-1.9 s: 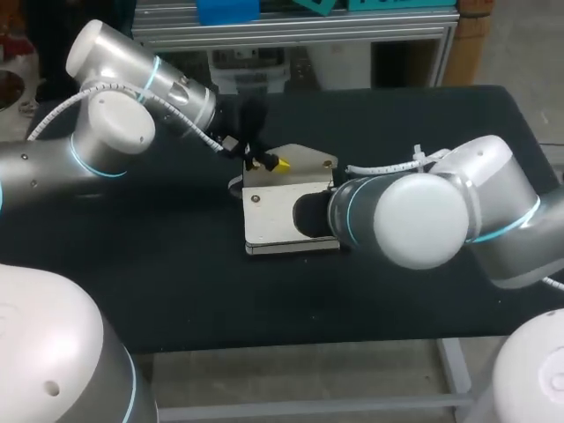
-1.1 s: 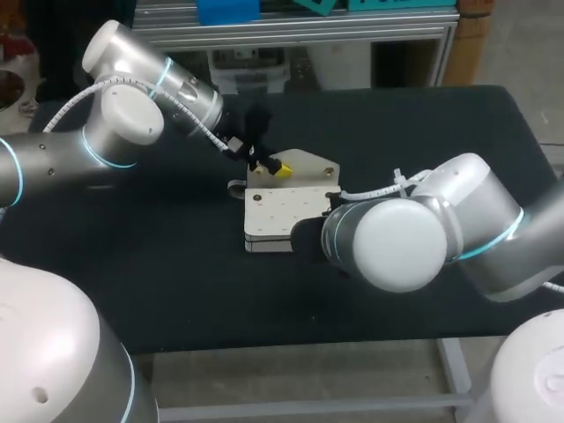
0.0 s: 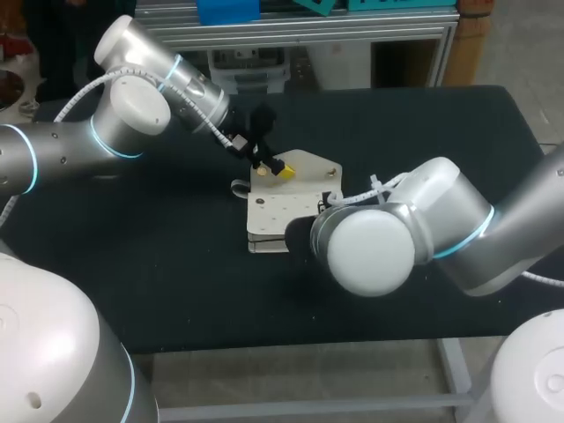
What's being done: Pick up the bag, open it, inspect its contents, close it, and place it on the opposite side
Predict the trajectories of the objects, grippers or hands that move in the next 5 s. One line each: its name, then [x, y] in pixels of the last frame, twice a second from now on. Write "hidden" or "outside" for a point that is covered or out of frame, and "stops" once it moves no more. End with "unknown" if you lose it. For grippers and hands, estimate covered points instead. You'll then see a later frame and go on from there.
white flap handbag: [293, 203] [293, 206] [293, 210] [293, 218] stops
robot's left gripper: [288, 170] [289, 171] [289, 183] [289, 198] [285, 192] [277, 181] [279, 196] [279, 207] [277, 207] [275, 206] [280, 205]

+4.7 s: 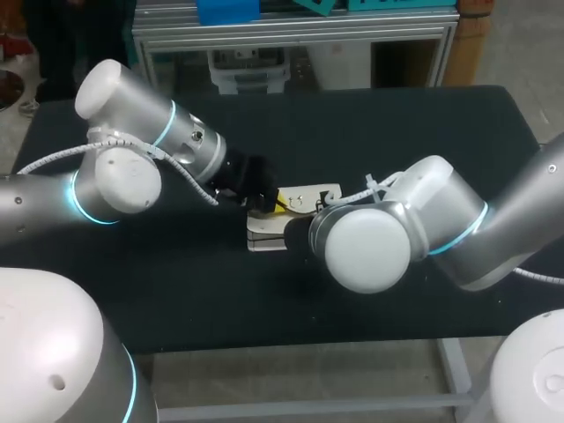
robot's left gripper: [280, 205] [277, 204] [275, 207] [276, 201] [269, 190] [264, 179] [249, 174] [247, 173] [243, 175] [238, 175] [235, 172]
robot's right gripper: [324, 224] [323, 224] [322, 224] [323, 224] [319, 218] [329, 200] [342, 189] [347, 185] [349, 168] [348, 158] [356, 159]

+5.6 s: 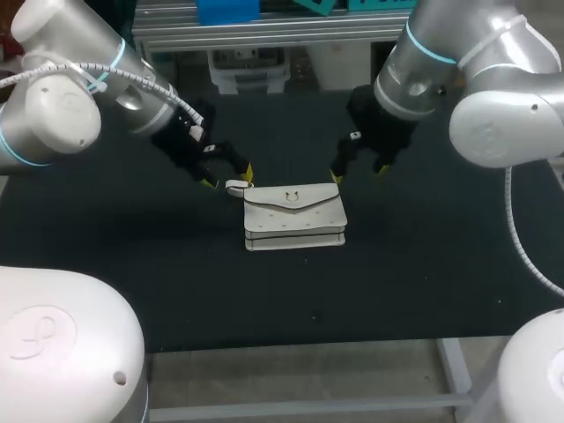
robot's left gripper: [229, 176] [230, 177] [236, 184] [235, 194] [241, 198] [245, 198] [249, 200] [250, 199] [249, 200] [228, 192] [196, 189]
robot's right gripper: [360, 172] [360, 175] [358, 177] [349, 189] [342, 199] [338, 197] [336, 199] [338, 199] [336, 198] [342, 198] [341, 202]

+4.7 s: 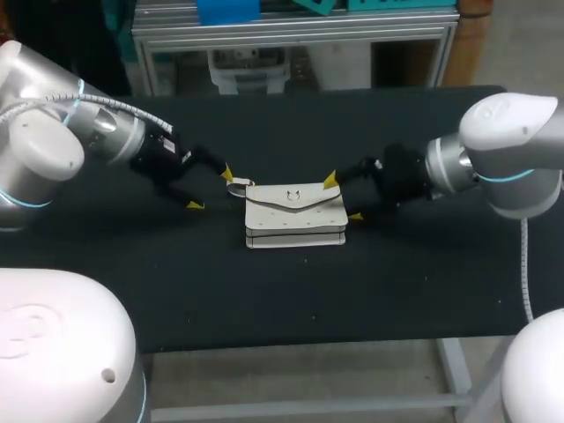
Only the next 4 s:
white flap handbag: [294, 215] [293, 214] [294, 208] [327, 190] [357, 176] [386, 165] [429, 147] [459, 135] [475, 130]
robot's left gripper: [214, 189] [190, 189] [179, 182] [169, 162] [170, 160] [152, 146] [137, 134] [131, 125] [125, 117]
robot's right gripper: [341, 200] [339, 204] [341, 200] [377, 176] [385, 174] [426, 154] [477, 135] [511, 124] [528, 122]

